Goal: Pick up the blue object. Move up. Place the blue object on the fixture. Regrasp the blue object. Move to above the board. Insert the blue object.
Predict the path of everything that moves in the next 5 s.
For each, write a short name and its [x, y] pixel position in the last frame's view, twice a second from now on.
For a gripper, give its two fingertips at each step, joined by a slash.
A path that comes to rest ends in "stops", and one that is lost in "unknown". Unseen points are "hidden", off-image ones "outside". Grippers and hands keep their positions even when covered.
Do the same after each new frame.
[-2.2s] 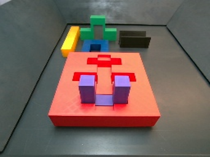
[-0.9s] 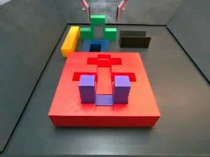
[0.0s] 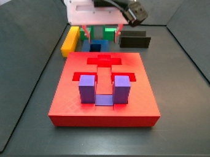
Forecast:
blue U-shaped block: [95, 48] [95, 48] [95, 48] [95, 48] [95, 47] [97, 46] [95, 47] [94, 45] [93, 38] [102, 35] [113, 32]
gripper: [114, 43]/[91, 43] [116, 50]/[93, 51] [117, 53]/[95, 54] [115, 54]/[94, 54] [110, 54]/[100, 54] [111, 53]/[101, 53] [109, 54]/[99, 54] [109, 53]/[99, 53] [108, 43]/[98, 43] [117, 41]/[106, 41] [129, 35]/[117, 35]

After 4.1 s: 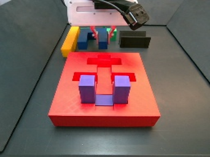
blue U-shaped block: [93, 37] [104, 34] [115, 31] [126, 29] [135, 28] [144, 27] [148, 21] [150, 16] [148, 20] [146, 24] [144, 27]
gripper: [109, 43]/[98, 43] [119, 40]/[108, 41] [132, 33]/[120, 34] [145, 29]/[132, 30] [157, 29]/[144, 31] [164, 26]/[152, 27] [171, 11]/[159, 12] [167, 11]/[156, 12] [162, 15]/[152, 16] [163, 19]/[153, 19] [157, 23]/[147, 24]

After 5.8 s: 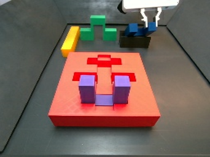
blue U-shaped block: [140, 32] [138, 33] [137, 34] stops
gripper: [156, 26]/[146, 27] [153, 27]/[143, 28] [158, 27]/[137, 29] [164, 28]/[143, 28] [166, 31]/[144, 29] [165, 35]/[142, 34] [176, 30]/[151, 35] [180, 12]/[155, 17] [178, 21]/[152, 23] [172, 23]/[148, 21] [165, 26]/[143, 21]

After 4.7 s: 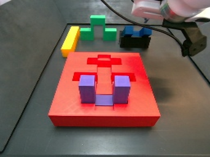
blue U-shaped block: [136, 34] [136, 34] [136, 34] [137, 34] [138, 34] [138, 34] [139, 34] [139, 34] [139, 34] [141, 33] [150, 3]
gripper: [169, 24]/[146, 20] [163, 27]/[142, 22] [166, 29]/[144, 25] [165, 29]/[144, 26] [161, 31]/[139, 29] [161, 32]/[140, 31] [155, 32]/[145, 31] [156, 31]/[146, 31] [155, 31]/[146, 30] [158, 30]/[148, 30] outside

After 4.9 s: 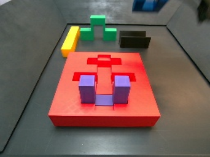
blue U-shaped block: [150, 3] hidden hidden hidden hidden hidden [94, 5] [104, 23] [106, 37] [104, 42] [102, 45]
gripper: outside outside outside outside outside outside outside [127, 5]/[110, 7] [128, 25]/[113, 25] [126, 28]/[111, 29] [121, 35]/[107, 35]

